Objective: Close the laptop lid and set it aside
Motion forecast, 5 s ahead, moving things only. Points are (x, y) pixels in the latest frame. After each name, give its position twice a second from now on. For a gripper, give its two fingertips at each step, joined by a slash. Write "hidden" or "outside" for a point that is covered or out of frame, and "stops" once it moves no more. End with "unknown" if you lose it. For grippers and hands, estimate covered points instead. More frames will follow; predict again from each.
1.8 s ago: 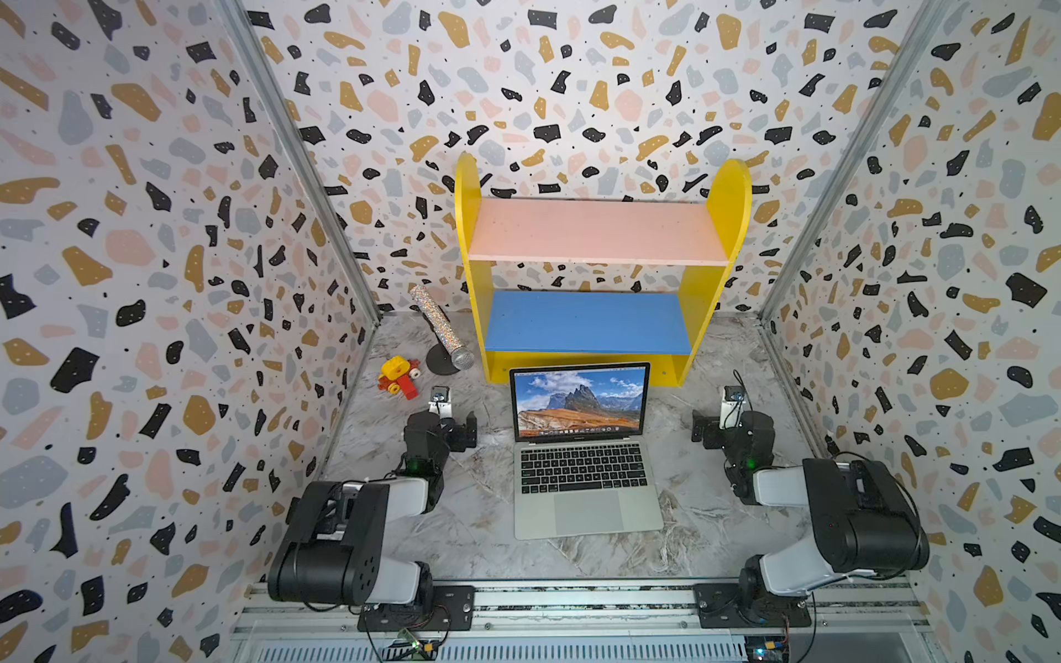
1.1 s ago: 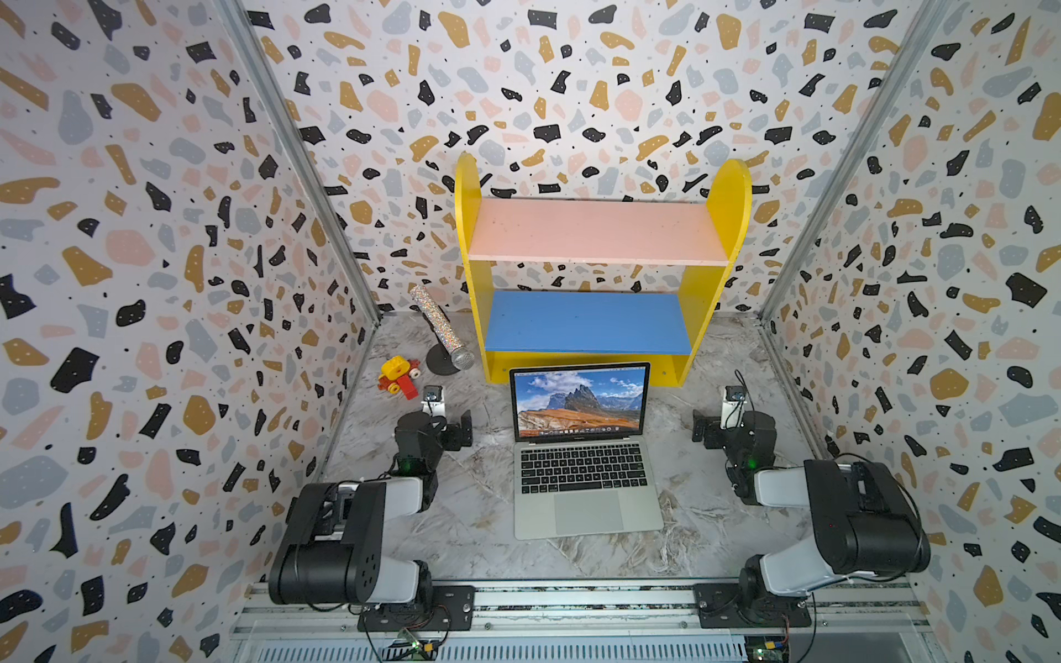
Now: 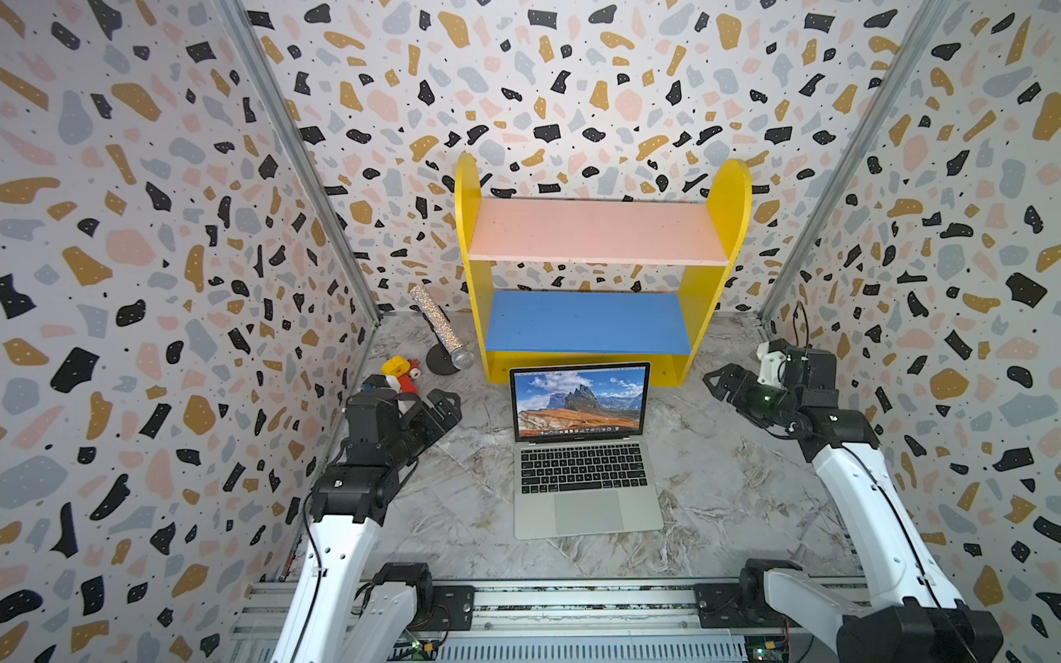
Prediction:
robot's left gripper: (424, 426)/(457, 397) (439, 449)/(477, 429) (428, 448)/(468, 429) (428, 448)/(468, 429) (435, 448)/(474, 431) (462, 463)/(497, 448) (487, 496)/(523, 487) (503, 501)/(542, 496) (500, 495)/(539, 489) stops
robot's right gripper: (705, 377)/(731, 397) (643, 372)/(673, 378) (608, 364)/(641, 364) (594, 356)/(624, 355) (580, 353)/(610, 351) (574, 355)/(605, 353) (565, 362)/(598, 361) (563, 365)/(596, 364) (563, 369)/(596, 368) stops

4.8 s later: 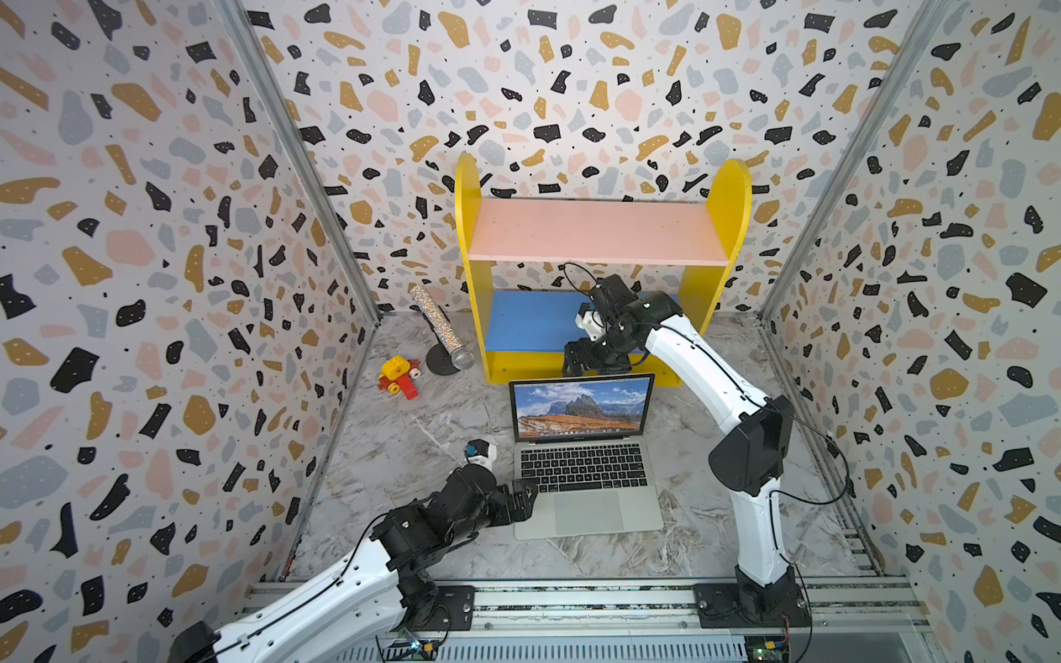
silver laptop: (584, 456) (584, 458) (584, 460) (584, 461) (585, 464) (585, 468) (585, 471) (585, 475) (585, 479) stops
robot's left gripper: (497, 495)/(536, 489) (484, 496)/(525, 489) (475, 496)/(516, 488) stops
robot's right gripper: (563, 375)/(597, 372) (559, 380)/(598, 374) (556, 382)/(596, 376) (562, 385)/(603, 381) (562, 391)/(604, 387) (563, 397)/(606, 392) (565, 405)/(608, 399) (568, 412)/(612, 407) (569, 420)/(613, 415) (571, 428)/(615, 423) (569, 437)/(613, 431)

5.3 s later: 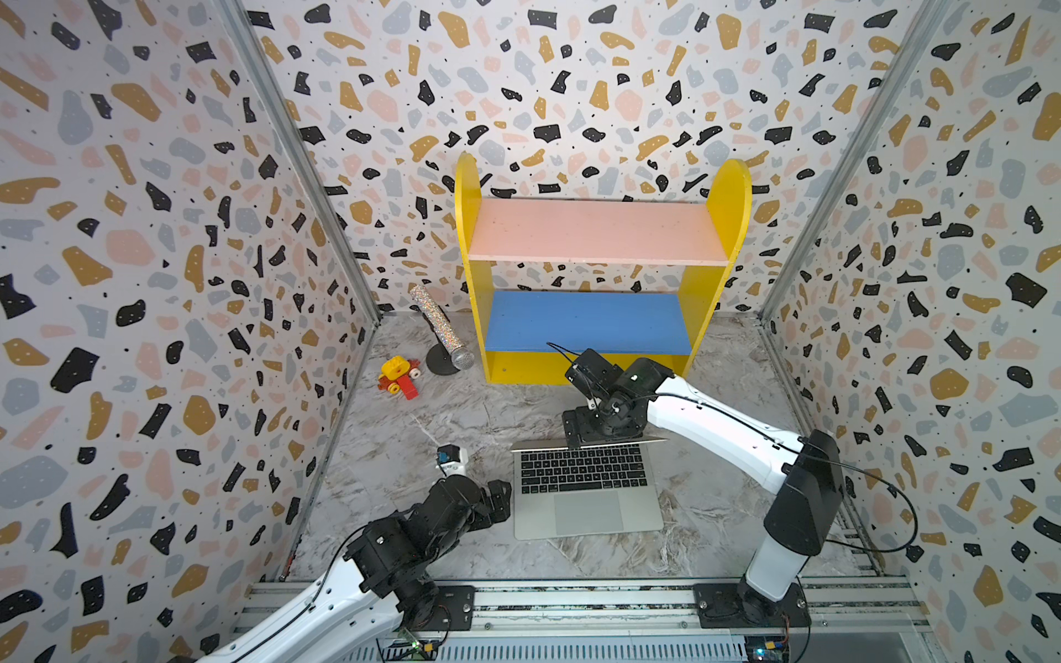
robot's right gripper: (569, 441)/(613, 435) (569, 446)/(613, 439) (569, 450)/(613, 444) (569, 461)/(614, 454) (569, 469)/(613, 461) (567, 476)/(611, 467) (567, 485)/(611, 475) (567, 489)/(611, 479) (568, 495)/(611, 484) stops

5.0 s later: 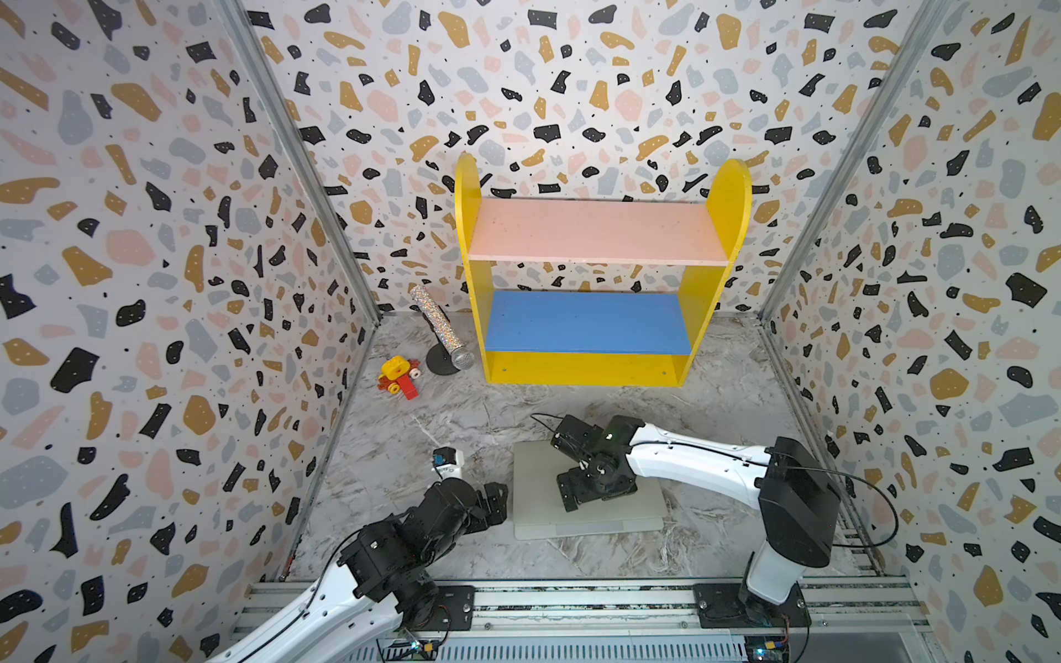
robot's left gripper: (464, 499)/(506, 488) (464, 499)/(506, 488) (464, 499)/(506, 488) (464, 499)/(506, 488) (464, 499)/(506, 488) (464, 499)/(507, 489) (467, 505)/(510, 494) (478, 518)/(520, 506) (499, 523)/(536, 513) (509, 516)/(536, 505) (514, 513)/(536, 501)
robot's right gripper: (568, 503)/(611, 492) (568, 507)/(610, 495) (569, 513)/(611, 502) (570, 518)/(612, 506) (570, 519)/(612, 508) (574, 507)/(616, 493) (615, 496)/(657, 483) (645, 493)/(688, 492) (650, 500)/(687, 507) (643, 489)/(668, 504) (641, 487)/(658, 501)

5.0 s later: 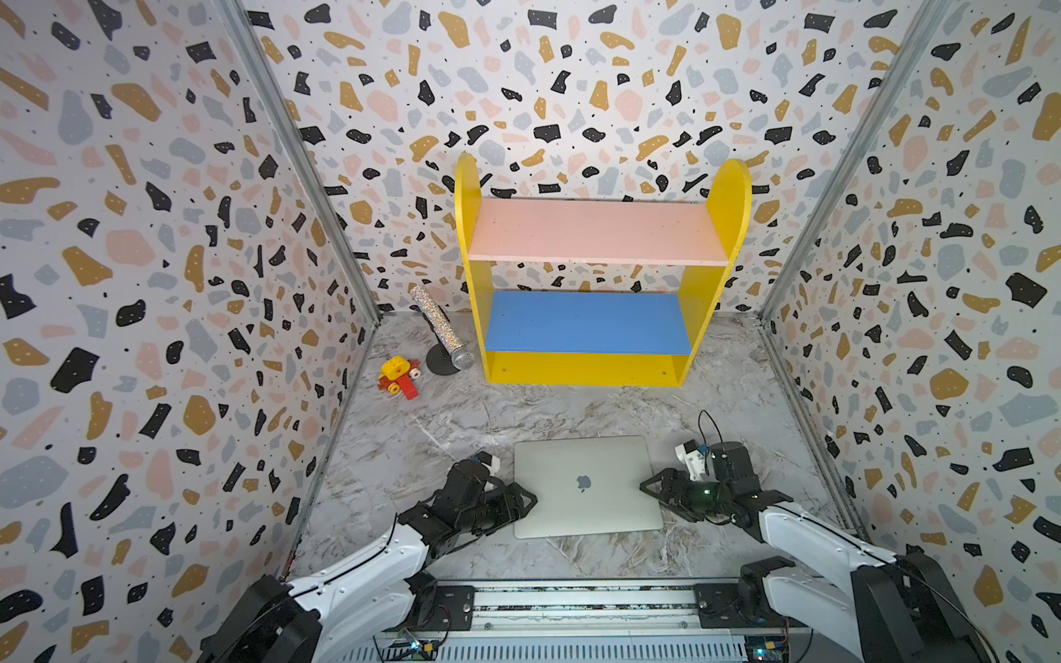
silver laptop: (585, 487) (584, 484) (584, 486) (585, 480) (585, 476) (585, 474) (586, 466) (589, 449) (590, 434) (592, 424) (594, 411)
robot's left gripper: (514, 513)/(536, 501) (516, 510)/(534, 499) (516, 514)/(531, 504) (519, 510)/(530, 502) (523, 504)/(529, 499) (523, 503)/(528, 499) (522, 499)/(526, 496) (522, 484)/(525, 480) (521, 467)/(524, 464) (522, 459)/(524, 456) (521, 446)/(524, 443)
robot's right gripper: (641, 487)/(658, 501) (639, 485)/(653, 497) (640, 491)/(651, 502) (638, 487)/(646, 498) (640, 481)/(646, 491) (642, 484)/(646, 493) (645, 479)/(648, 485) (651, 463)/(652, 468) (655, 448)/(656, 453) (658, 439)/(660, 445) (660, 426)/(662, 432)

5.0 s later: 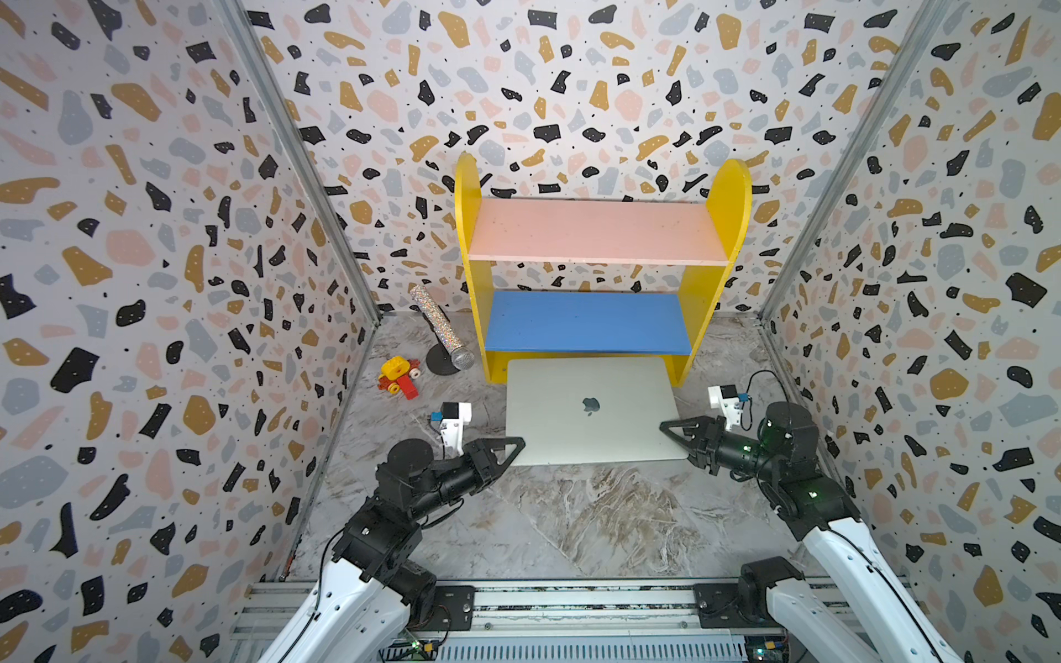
silver laptop: (594, 411) (595, 393) (595, 372) (595, 343) (594, 317) (591, 295) (590, 278) (591, 263) (595, 254) stops
robot's left gripper: (521, 446)/(524, 443) (523, 431)/(526, 428) (522, 409)/(525, 406) (521, 383)/(525, 380) (522, 356)/(526, 352) (522, 333)/(526, 329) (521, 311)/(525, 307) (524, 297)/(526, 292) (529, 284)/(531, 279) (535, 272)/(536, 267) (534, 268)/(534, 262)
robot's right gripper: (660, 426)/(662, 432) (663, 412)/(664, 418) (665, 386)/(666, 393) (667, 356)/(668, 363) (668, 329)/(668, 337) (662, 305)/(663, 313) (658, 289)/(659, 297) (655, 279)/(657, 287) (655, 267)/(655, 276) (648, 258)/(648, 269) (646, 251)/(645, 265)

